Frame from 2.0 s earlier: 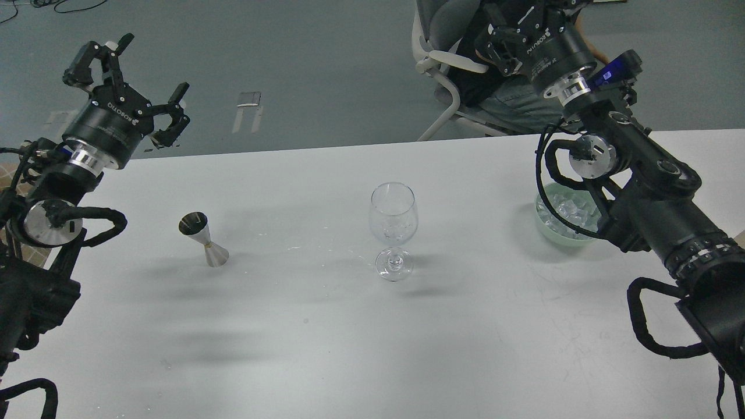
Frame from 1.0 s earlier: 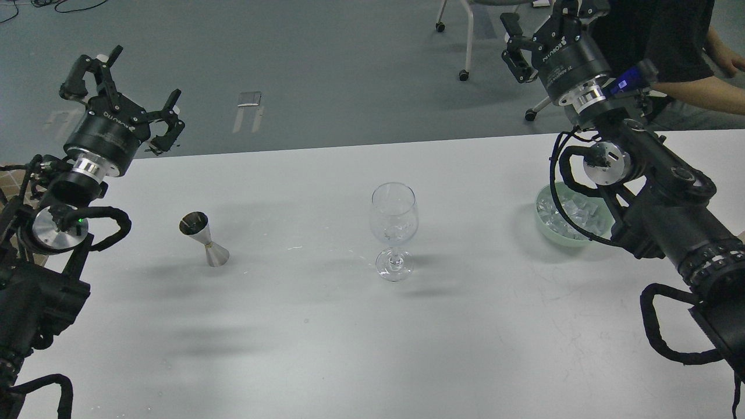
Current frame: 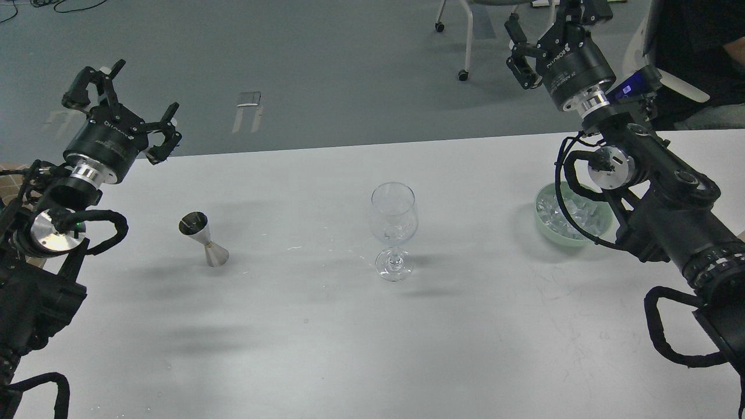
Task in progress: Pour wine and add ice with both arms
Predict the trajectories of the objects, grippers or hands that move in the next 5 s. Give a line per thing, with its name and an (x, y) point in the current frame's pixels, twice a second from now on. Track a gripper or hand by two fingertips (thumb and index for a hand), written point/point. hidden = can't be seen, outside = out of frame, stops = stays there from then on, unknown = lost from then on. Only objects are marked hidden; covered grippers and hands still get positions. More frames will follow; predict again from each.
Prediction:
left robot hand: (176, 105)/(123, 61) (174, 108)/(123, 64) (173, 112)/(122, 67) (141, 128)/(84, 84) (92, 178)/(22, 140) (154, 276)/(93, 250) (202, 259)/(147, 241) (229, 260)/(179, 246) (231, 245)/(183, 235) (228, 238)/(190, 239) (220, 234)/(196, 240)
right robot hand: (511, 17)/(553, 0) (509, 23)/(552, 0) (507, 28)/(552, 0) (505, 29)/(552, 0) (505, 26)/(552, 0) (509, 28)/(553, 0) (508, 33)/(553, 0) stops
robot's left gripper: (121, 63)/(172, 102) (127, 69)/(176, 108) (129, 70)/(178, 108) (87, 51)/(142, 94) (15, 151)/(80, 184) (95, 256)/(152, 279) (151, 242)/(202, 257) (180, 246)/(227, 259) (184, 232)/(229, 245) (199, 228)/(224, 234) (205, 228)/(216, 231)

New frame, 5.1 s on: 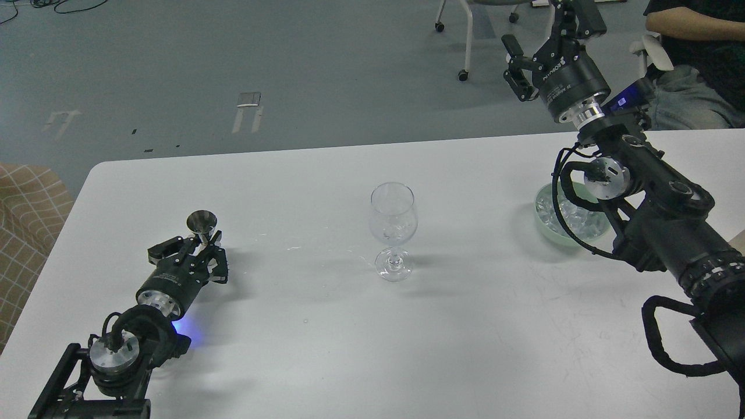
steel jigger: (207, 239) (205, 227) (204, 210) (219, 191) (254, 176) (292, 164) (314, 151) (341, 156) stops
left robot hand: (219, 233)/(197, 240) (217, 220)/(195, 227) (217, 204)/(194, 210) (233, 189)/(211, 190) (266, 177)/(245, 173) (299, 169)/(283, 158) (322, 157)/(305, 143) (347, 163)/(332, 147) stops
right robot hand: (506, 37)/(549, 0) (506, 39)/(549, 0) (506, 39)/(549, 0) (506, 40)/(549, 0) (503, 43)/(545, 1) (499, 47)/(539, 1) (497, 48)/(536, 1) (496, 51)/(533, 2) stops
robot's left gripper: (205, 229)/(215, 232) (211, 229)/(211, 229) (209, 206)/(209, 206) (229, 181)/(229, 181) (285, 170)/(285, 170) (309, 154)/(309, 154) (331, 141)/(331, 141) (353, 148)/(353, 148) (351, 146)/(351, 146) stops
robot's right gripper: outside/(507, 37) outside/(507, 39) outside/(507, 39) outside/(508, 39) outside/(501, 44) outside/(500, 46) outside/(497, 48) (532, 4)/(497, 51) stops

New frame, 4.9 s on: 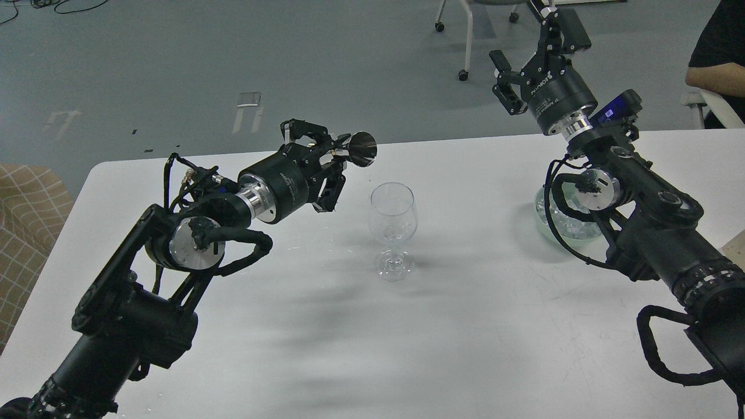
steel jigger: (342, 152) (349, 156) (347, 159) (349, 163) (350, 167) (345, 165) (329, 129) (260, 144) (197, 187) (188, 221) (177, 237)
left robot hand: (343, 161)/(335, 143) (346, 163)/(347, 143) (342, 165)/(346, 143) (340, 168)/(348, 145) (339, 170)/(348, 147) (333, 169)/(343, 143) (327, 136)/(325, 117) (267, 149)/(251, 141) (213, 185)/(186, 190) (203, 217)/(177, 225) (191, 233)/(166, 241)
right robot hand: (494, 52)/(531, 2) (494, 54)/(532, 2) (495, 54)/(532, 2) (494, 54)/(532, 3) (494, 58)/(533, 7) (495, 63)/(533, 13) (497, 63)/(534, 13) (493, 63)/(531, 13) (491, 65)/(529, 15) stops
robot's left gripper: (349, 141)/(349, 141) (351, 146)/(351, 146) (348, 147)/(348, 147) (349, 149)/(349, 149) (346, 149)/(346, 149) (342, 146)/(342, 146) (340, 115)/(340, 115) (230, 135)/(230, 135) (211, 181)/(211, 181) (196, 217)/(196, 217) (178, 229)/(189, 232)
robot's right gripper: (531, 5)/(495, 52) (531, 6)/(495, 53) (531, 6)/(496, 53) (531, 6)/(495, 53) (531, 10)/(495, 57) (531, 17)/(496, 62) (533, 17)/(498, 63) (532, 16)/(497, 62) (527, 18)/(492, 64) stops

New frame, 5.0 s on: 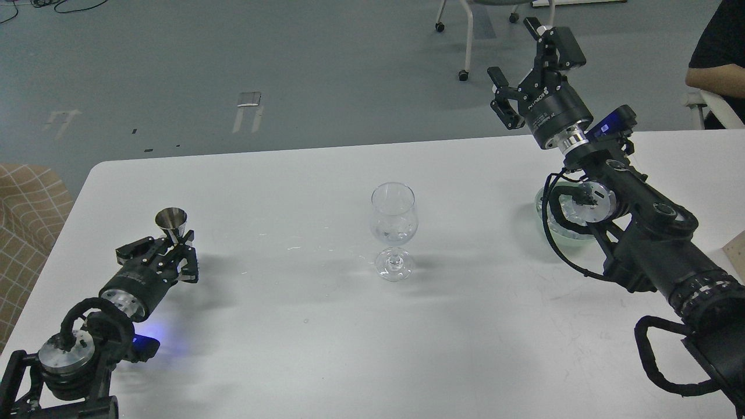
left robot hand: (191, 233)/(166, 241) (192, 235)/(162, 242) (197, 239)/(155, 239) (179, 258)/(130, 247) (123, 261)/(66, 239) (50, 193)/(10, 192) (64, 120)/(12, 86) (110, 115)/(66, 71) (155, 122)/(124, 77) (191, 131)/(169, 84) (200, 134)/(179, 88)
right robot hand: (491, 69)/(529, 19) (492, 69)/(529, 19) (492, 69)/(529, 19) (492, 69)/(528, 19) (492, 69)/(528, 19) (493, 67)/(530, 17) (496, 64)/(534, 14) (516, 75)/(543, 36) (553, 100)/(559, 81) (579, 154)/(614, 137) (573, 182)/(609, 163)
robot's left gripper: (179, 229)/(189, 231) (173, 230)/(192, 235) (150, 231)/(197, 243) (140, 237)/(187, 250) (69, 245)/(123, 263) outside/(27, 174) (4, 59)/(62, 99) (68, 89)/(109, 128) (135, 84)/(161, 126) (170, 85)/(192, 127) (184, 92)/(205, 133)
robot's right gripper: (527, 24)/(493, 69) (527, 23)/(493, 69) (527, 24)/(493, 69) (527, 22)/(492, 68) (527, 24)/(493, 69) (529, 21)/(494, 66) (533, 16)/(498, 62) (530, 20)/(496, 66) (549, 51)/(553, 85) (580, 164)/(617, 150) (573, 210)/(610, 191)

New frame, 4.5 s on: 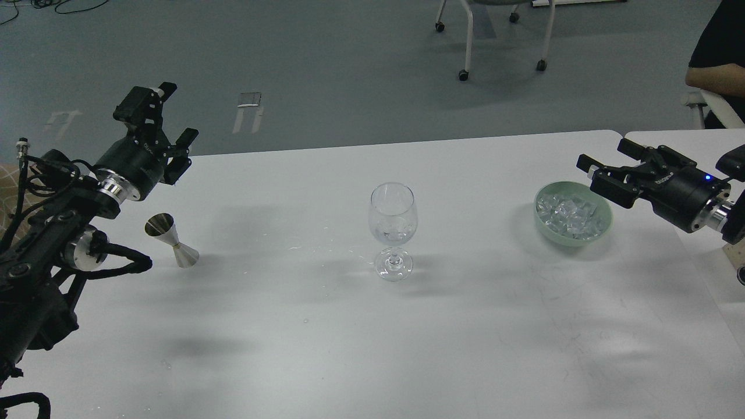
clear ice cube: (565, 210) (565, 210) (565, 210) (565, 210) (565, 210) (570, 194) (555, 161) (498, 148) (440, 163) (384, 177) (377, 175)
left robot hand: (193, 132)/(172, 85) (200, 134)/(179, 89) (207, 137)/(186, 93) stops
right robot hand: (581, 162)/(622, 143) (572, 184)/(607, 165) (563, 205)/(593, 187) (558, 211)/(582, 195) (559, 213)/(580, 200) (565, 199)/(579, 188) (550, 167)/(563, 155) (494, 155)/(507, 139) (436, 170)/(448, 153) (380, 184)/(391, 166) (372, 181)/(383, 164)
robot's left gripper: (171, 86)/(193, 128) (184, 92)/(206, 133) stops
robot's right gripper: (581, 170)/(619, 155) (569, 212)/(605, 193) (563, 211)/(587, 197) (556, 215)/(579, 202) (559, 217)/(576, 207) (568, 211)/(568, 211) (565, 157)/(565, 157) (474, 162)/(474, 162) (392, 183)/(392, 183) (386, 186)/(389, 180) (376, 187)/(382, 175)

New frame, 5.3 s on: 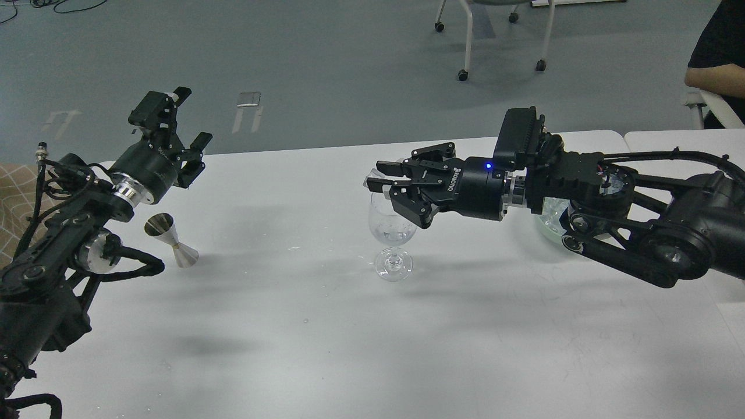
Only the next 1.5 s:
clear ice cube: (374, 179) (382, 201) (391, 223) (393, 230)
left robot hand: (208, 135)/(187, 90) (206, 131)/(183, 85) (203, 126)/(179, 80) (206, 120)/(180, 74)
right robot hand: (368, 184)/(378, 165) (406, 109)/(408, 95) (444, 35)/(437, 24) (455, 8)/(460, 0)
robot's left gripper: (184, 90)/(206, 131) (184, 89)/(205, 131) (178, 82)/(202, 124) (171, 62)/(200, 105)
robot's right gripper: (372, 190)/(381, 174) (371, 193)/(385, 166) (407, 8)/(440, 8) outside/(456, 15)

